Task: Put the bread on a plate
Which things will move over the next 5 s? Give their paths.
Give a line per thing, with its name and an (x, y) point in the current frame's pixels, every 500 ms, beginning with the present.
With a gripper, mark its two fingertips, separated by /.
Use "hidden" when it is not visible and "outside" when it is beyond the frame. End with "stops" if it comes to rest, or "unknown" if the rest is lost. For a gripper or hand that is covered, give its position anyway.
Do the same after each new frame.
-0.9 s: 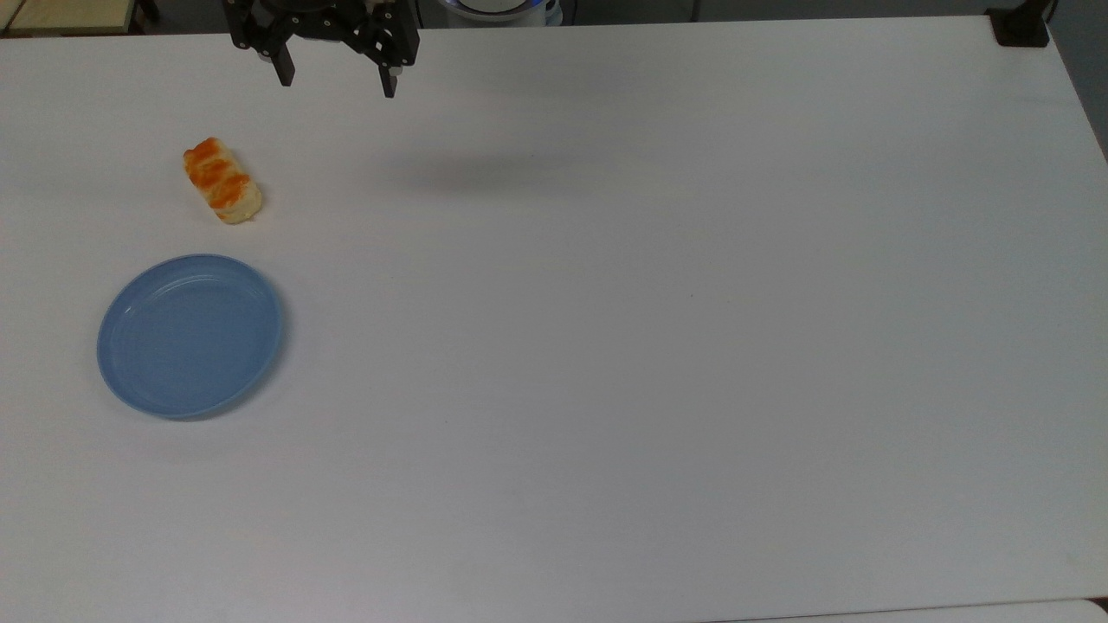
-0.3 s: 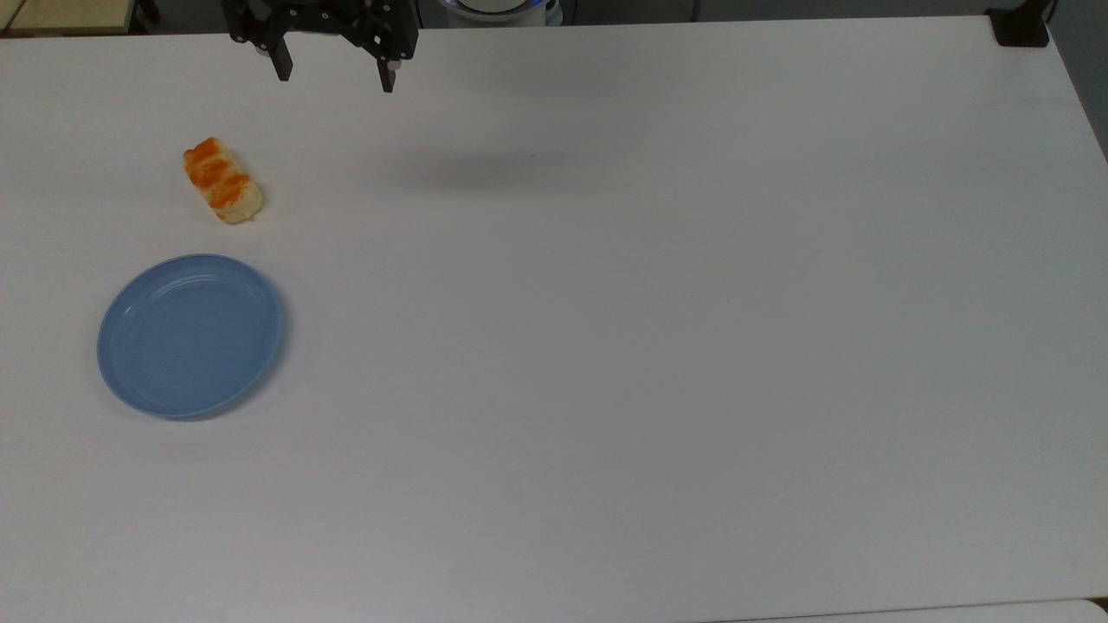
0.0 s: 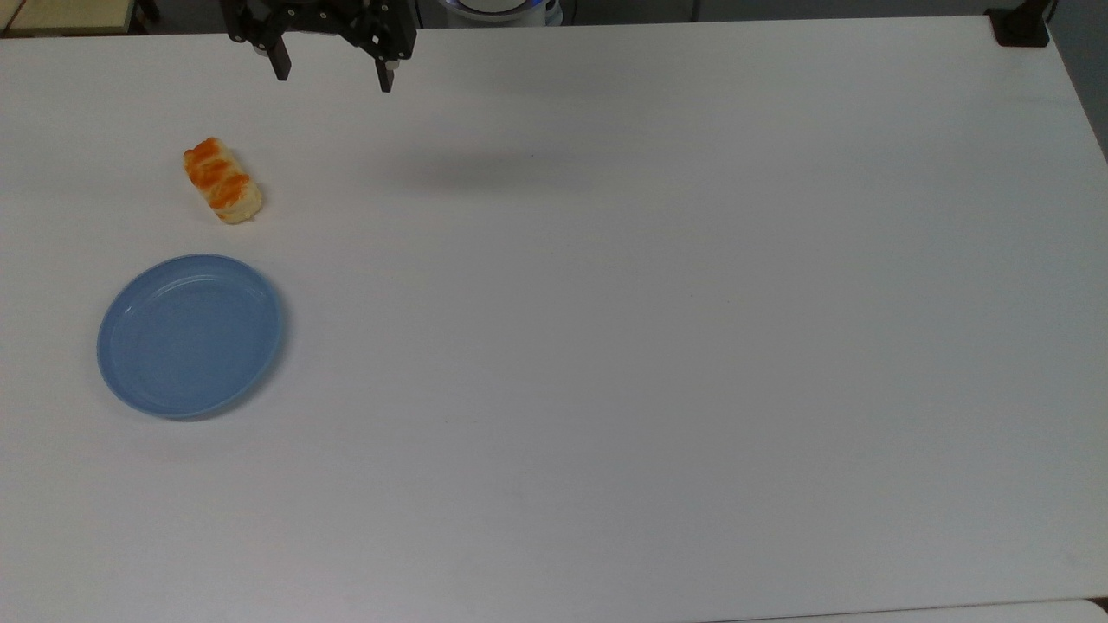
toasted bread roll: (223, 180) (223, 180) (223, 180) (223, 180) (223, 180) (223, 180) (223, 180) (223, 180) (223, 180) (211, 183) (195, 201)
gripper: (288, 74)/(380, 85) (283, 73)/(375, 85) (283, 73)/(375, 85) (277, 74)/(371, 82) (269, 102)/(359, 99) (219, 175)/(300, 158) (212, 203)/(286, 181) (206, 221)/(279, 200) (211, 212)/(270, 192) (217, 211)/(256, 198) (179, 228)/(226, 219)

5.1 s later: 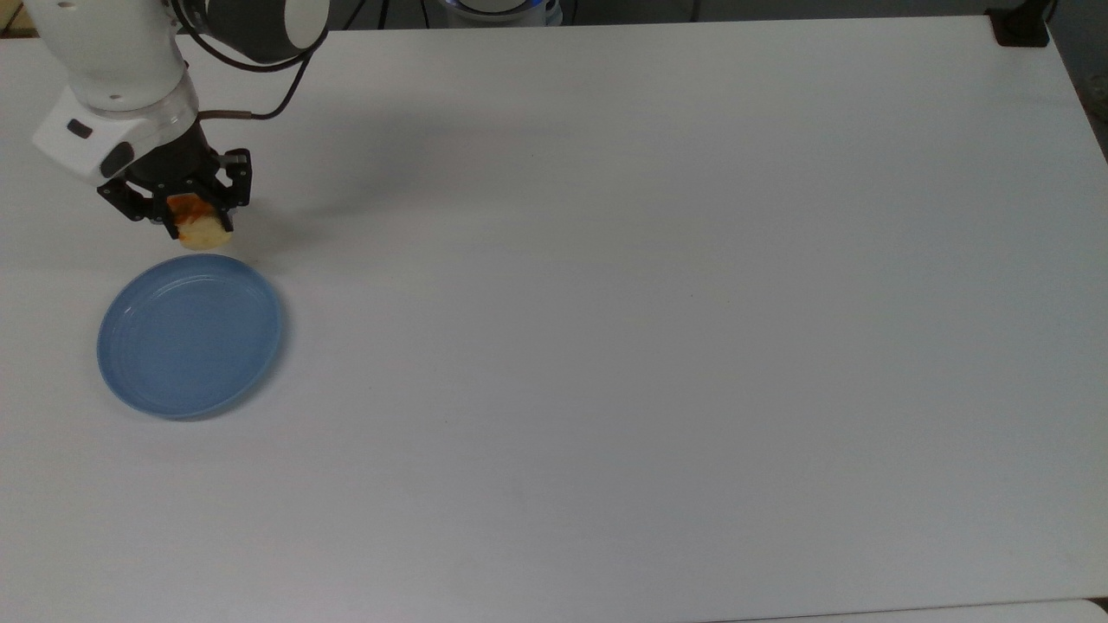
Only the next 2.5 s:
toasted bread roll: (192, 206) (172, 275) (152, 306) (165, 335) stops
gripper: (178, 231)/(225, 225) (158, 288)/(205, 296) (117, 300)/(175, 316) (120, 303)/(202, 324) (150, 185)/(238, 200) (247, 57)/(341, 68)

